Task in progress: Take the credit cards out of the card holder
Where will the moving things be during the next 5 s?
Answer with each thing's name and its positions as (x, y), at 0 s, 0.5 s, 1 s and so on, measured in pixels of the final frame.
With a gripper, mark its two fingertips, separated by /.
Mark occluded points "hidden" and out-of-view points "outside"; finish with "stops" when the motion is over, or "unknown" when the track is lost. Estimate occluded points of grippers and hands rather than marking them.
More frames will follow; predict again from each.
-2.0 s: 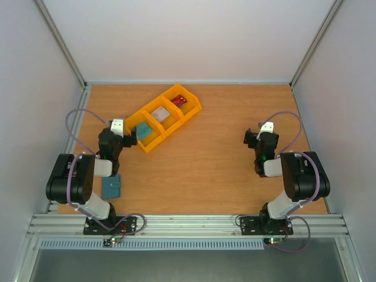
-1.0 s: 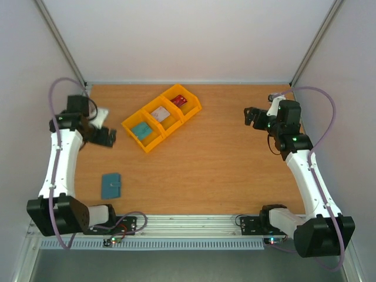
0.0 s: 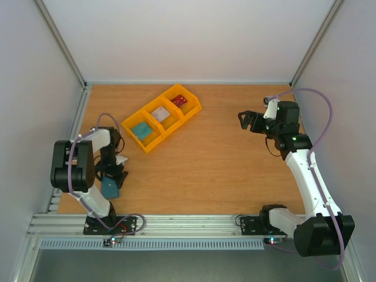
teal card holder: (110, 186) (113, 176) (117, 165) (124, 145) (129, 138) (138, 136) (152, 135) (158, 137) (158, 143) (158, 151) (157, 158)
robot's left gripper: (103, 180)/(120, 188) (110, 186)/(116, 188) (117, 166)/(118, 166) (122, 140)/(122, 140) (124, 133)/(124, 133) (117, 126)/(137, 130) (136, 137)/(144, 163) (155, 133)/(156, 139) (154, 134)/(155, 136) (156, 150)/(157, 153) (156, 156)/(156, 159)
robot's right gripper: (238, 117)/(258, 111) (238, 117)/(258, 111) (219, 123)/(234, 116) (140, 165)/(152, 145) (124, 145)/(130, 135) (143, 140)/(144, 137) (168, 145)/(168, 140) (160, 150)/(159, 146) (159, 139)/(162, 117) (167, 146)/(166, 134) (165, 144)/(165, 141)

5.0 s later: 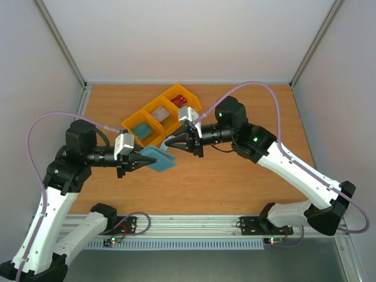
teal card holder: (157, 158) (156, 160) (166, 146) (170, 133) (166, 125) (164, 126) (160, 135) (159, 144) (164, 144) (171, 140) (167, 140)
robot's left gripper: (156, 156)/(156, 159) (156, 158)/(156, 162) (153, 134)/(162, 156) (155, 131)/(165, 149) (159, 127)/(170, 148) (162, 131)/(163, 133) (152, 141)/(153, 142) (157, 152)/(158, 153) (158, 151)/(165, 161) (159, 145)/(162, 155) (159, 141)/(163, 152)
robot's right gripper: (165, 144)/(165, 141) (163, 152)/(162, 148) (177, 127)/(177, 126) (182, 113)/(182, 112) (182, 103)/(182, 103) (180, 107)/(180, 107) (174, 148)/(179, 120) (163, 155)/(163, 132) (173, 138)/(173, 137) (175, 141)/(174, 140) (172, 147)/(171, 144)

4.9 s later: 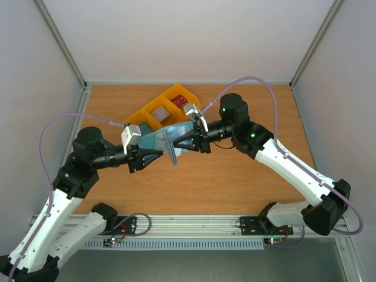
teal card holder: (167, 140) (168, 141) (168, 137) (165, 134) (163, 132) (164, 135) (168, 136) (171, 134) (171, 129) (162, 127) (161, 130)
robot's left gripper: (160, 142)/(163, 151) (151, 134)/(159, 146) (159, 136)/(164, 150) (162, 139)/(162, 139) (154, 136)/(154, 136) (157, 140)/(157, 141) (143, 130)/(153, 137) (151, 136)/(160, 151) (162, 134)/(170, 148) (159, 129)/(166, 135) (160, 134)/(160, 134)
robot's right gripper: (172, 146)/(171, 143) (176, 150)/(174, 147) (174, 144)/(173, 142) (170, 140)/(168, 135) (170, 152)/(171, 125) (169, 136)/(169, 132) (179, 141)/(179, 138) (180, 133)/(180, 130) (175, 129)/(176, 127) (166, 131)/(168, 129) (165, 146)/(169, 130)

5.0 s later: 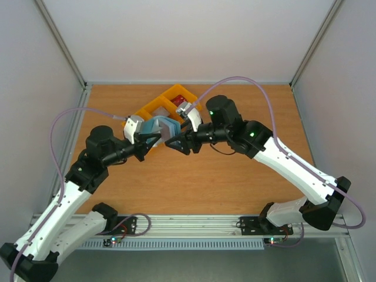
robot's right gripper: (167, 146)/(171, 129) (174, 143)/(176, 133) (173, 136)/(176, 126) (168, 141)/(173, 126) (178, 141)/(183, 123) (176, 151)/(177, 137) (167, 144)/(169, 131) (171, 140)/(173, 129) (174, 133)/(175, 131) (178, 133)/(180, 127) (168, 143)/(170, 135)

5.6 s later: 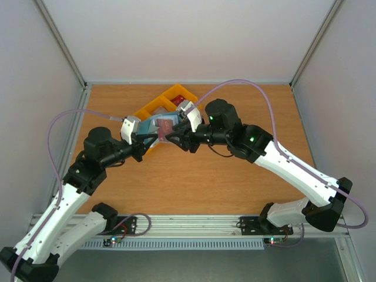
robot's right gripper: (166, 138)/(170, 127) (166, 136)/(171, 123) (164, 140)/(170, 122) (164, 140)/(170, 121) (165, 140)/(172, 120) (165, 141)/(172, 120) (164, 142)/(172, 120) (161, 145)/(167, 122) (160, 144)/(167, 121) (168, 138)/(176, 117) (176, 132)/(179, 124)

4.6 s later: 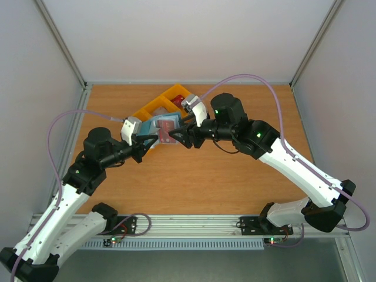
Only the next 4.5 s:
teal card holder: (161, 129) (163, 130) (165, 135) (166, 138) (166, 138) (166, 138) (165, 136) (164, 134) (165, 136) (163, 140)
robot's left gripper: (157, 136)/(158, 136) (160, 138)/(161, 139) (163, 140)/(163, 141) (164, 143)/(165, 143) (165, 143)/(165, 143) (165, 144)/(165, 144) (164, 142)/(164, 142) (164, 142)/(164, 142) (163, 143)/(163, 143) (156, 144)/(157, 144)
robot's right gripper: (170, 136)/(176, 120) (177, 131)/(179, 126) (178, 143)/(178, 136) (178, 145)/(178, 135) (177, 151)/(176, 142) (177, 154)/(175, 147) (174, 145)/(174, 141) (171, 137)/(172, 130) (184, 143)/(187, 126) (169, 155)/(168, 135)

